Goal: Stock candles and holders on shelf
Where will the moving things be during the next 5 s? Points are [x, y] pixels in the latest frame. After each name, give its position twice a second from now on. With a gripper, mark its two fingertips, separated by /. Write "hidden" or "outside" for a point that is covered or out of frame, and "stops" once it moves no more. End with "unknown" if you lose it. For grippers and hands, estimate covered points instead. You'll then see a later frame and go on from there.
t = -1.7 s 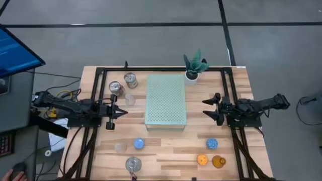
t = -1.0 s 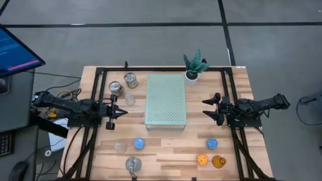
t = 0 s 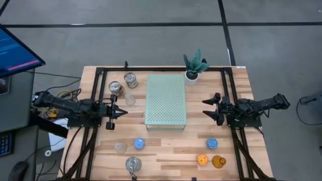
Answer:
robot's left gripper: [129, 113]/[128, 113] [128, 110]/[128, 111] [125, 106]/[125, 106] [112, 97]/[112, 98] [111, 95]/[110, 95] [111, 91]/[111, 91] [114, 92]/[113, 92] [116, 93]/[115, 93] stops
robot's right gripper: [203, 111]/[202, 102] [203, 111]/[202, 102] [203, 110]/[202, 103] [209, 104]/[204, 100] [211, 96]/[207, 94] [211, 95]/[207, 94] [211, 96]/[209, 92] [204, 116]/[206, 111] [210, 136]/[212, 126] [212, 145]/[213, 133] [208, 150]/[209, 136]

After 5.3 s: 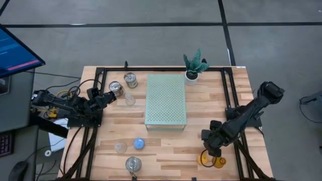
robot's right gripper: [210, 148]/[211, 134] [210, 150]/[210, 136] [211, 152]/[211, 138] [210, 149]/[210, 140] [208, 146]/[209, 136] [203, 119]/[205, 110] [188, 86]/[190, 77] [175, 78]/[176, 69] [175, 81]/[175, 72] stops

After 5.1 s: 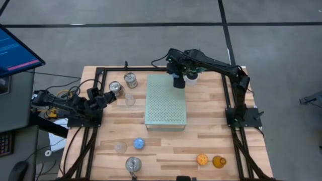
robot's left gripper: [116, 94]/[114, 95] [116, 94]/[114, 95] [116, 94]/[114, 96] [118, 91]/[113, 95] [138, 102]/[135, 107] [123, 96]/[117, 100] [117, 102]/[112, 106] [121, 112]/[117, 116] [119, 121]/[115, 123] [115, 125]/[115, 126] [115, 126]/[115, 126]
robot's right gripper: [175, 80]/[176, 72] [176, 82]/[176, 73] [175, 82]/[176, 70] [176, 76]/[177, 63] [185, 85]/[187, 70] [204, 129]/[207, 114] [203, 157]/[204, 142] [203, 168]/[202, 152] [200, 169]/[199, 154] [200, 170]/[200, 156] [201, 168]/[201, 157]

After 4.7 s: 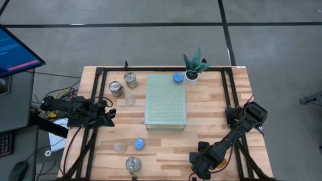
orange patterned candle tin: hidden hidden hidden [194, 108] [171, 80] [163, 78] [164, 77] stops
robot's right gripper: [200, 170]/[200, 156] [201, 167]/[201, 157] [198, 149]/[200, 139] [187, 114]/[190, 106] [166, 85]/[168, 77] [159, 84]/[161, 76] [160, 82]/[162, 74] stops

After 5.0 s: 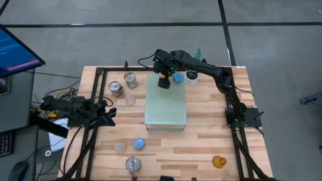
robot's left gripper: [116, 125]/[116, 125] [118, 122]/[118, 122] [121, 114]/[120, 114] [124, 110]/[124, 110] [127, 109]/[127, 109] [132, 110]/[132, 110] [144, 123]/[144, 123] [139, 127]/[139, 127] [138, 138]/[138, 138] [145, 144]/[145, 146] [137, 143]/[138, 145]
robot's right gripper: [161, 81]/[163, 72] [163, 77]/[165, 66] [204, 79]/[207, 66] [211, 95]/[215, 84] [214, 108]/[212, 98] [220, 124]/[213, 114] [213, 124]/[207, 116] [210, 126]/[205, 118] stops

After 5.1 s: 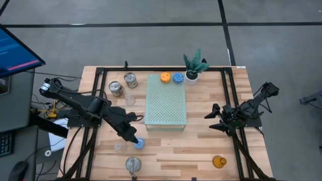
robot's left gripper: [136, 141]/[137, 142] [134, 136]/[137, 138] [135, 138]/[142, 145] [135, 139]/[142, 146] [135, 139]/[141, 146] [136, 140]/[141, 147] [135, 142]/[140, 150] [133, 144]/[137, 153] [136, 140]/[140, 149] [141, 139]/[144, 149] [143, 140]/[146, 150]

